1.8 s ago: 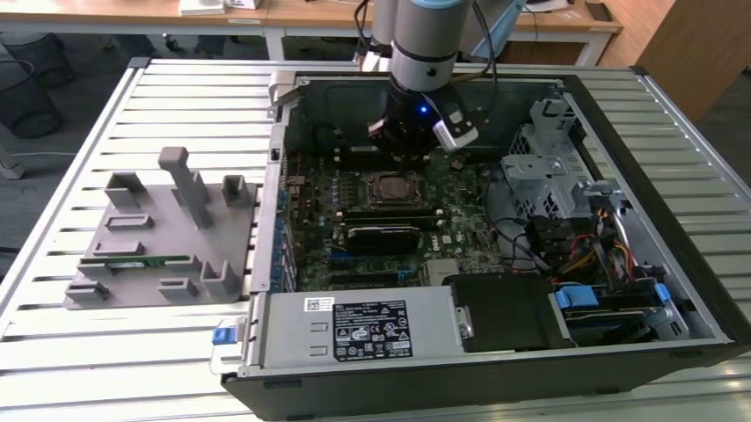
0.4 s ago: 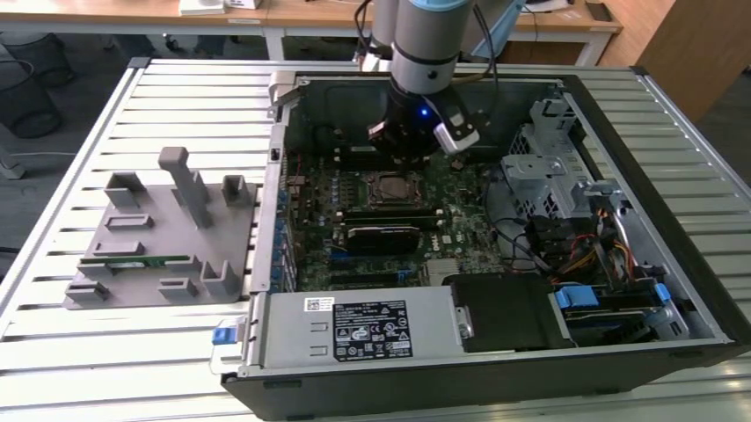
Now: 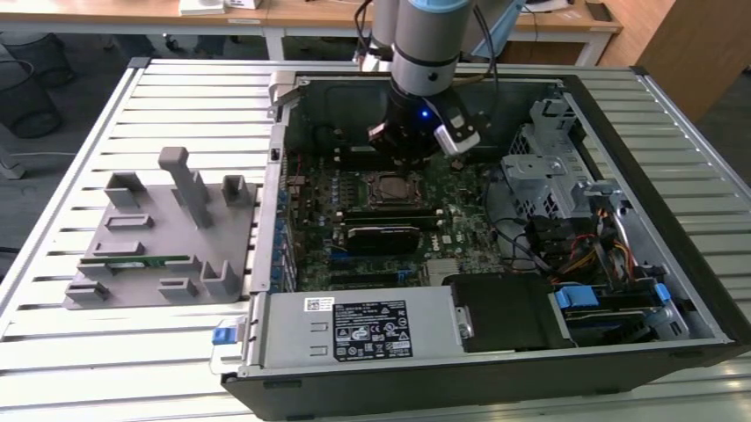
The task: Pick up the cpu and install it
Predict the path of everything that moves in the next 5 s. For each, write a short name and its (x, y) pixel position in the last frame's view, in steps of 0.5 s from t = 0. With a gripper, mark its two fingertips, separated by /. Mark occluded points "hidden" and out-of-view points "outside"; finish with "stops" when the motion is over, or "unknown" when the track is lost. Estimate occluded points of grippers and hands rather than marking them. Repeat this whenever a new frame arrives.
gripper: (402, 176)/(402, 176) (402, 177)/(402, 177) (403, 178)/(402, 178) (403, 174)/(403, 174) (404, 168)/(404, 168) (404, 169)/(404, 169) (405, 174)/(405, 174) (405, 178)/(405, 178) (406, 183)/(405, 183) (407, 188)/(406, 188) (407, 192)/(407, 192)

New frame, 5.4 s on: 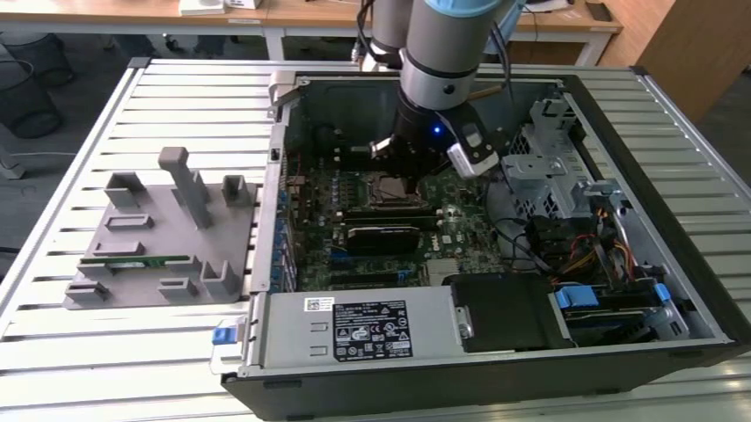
gripper: (407, 193)/(407, 193) (408, 197)/(408, 197) (406, 199)/(406, 199) (398, 200)/(397, 200) (392, 201)/(392, 201) (392, 199)/(391, 199) (391, 201)/(391, 201) (387, 202)/(387, 202) (384, 204)/(383, 204) stops

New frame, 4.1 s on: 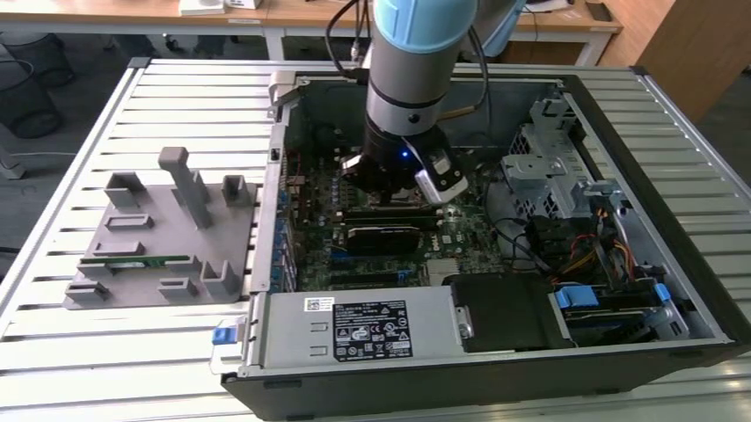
gripper: (383, 204)/(383, 204) (382, 206)/(381, 206) (381, 208)/(381, 208) (381, 206)/(380, 206) (381, 207)/(381, 207) (379, 209)/(379, 209) (375, 209)/(375, 209) (375, 211)/(374, 211) stops

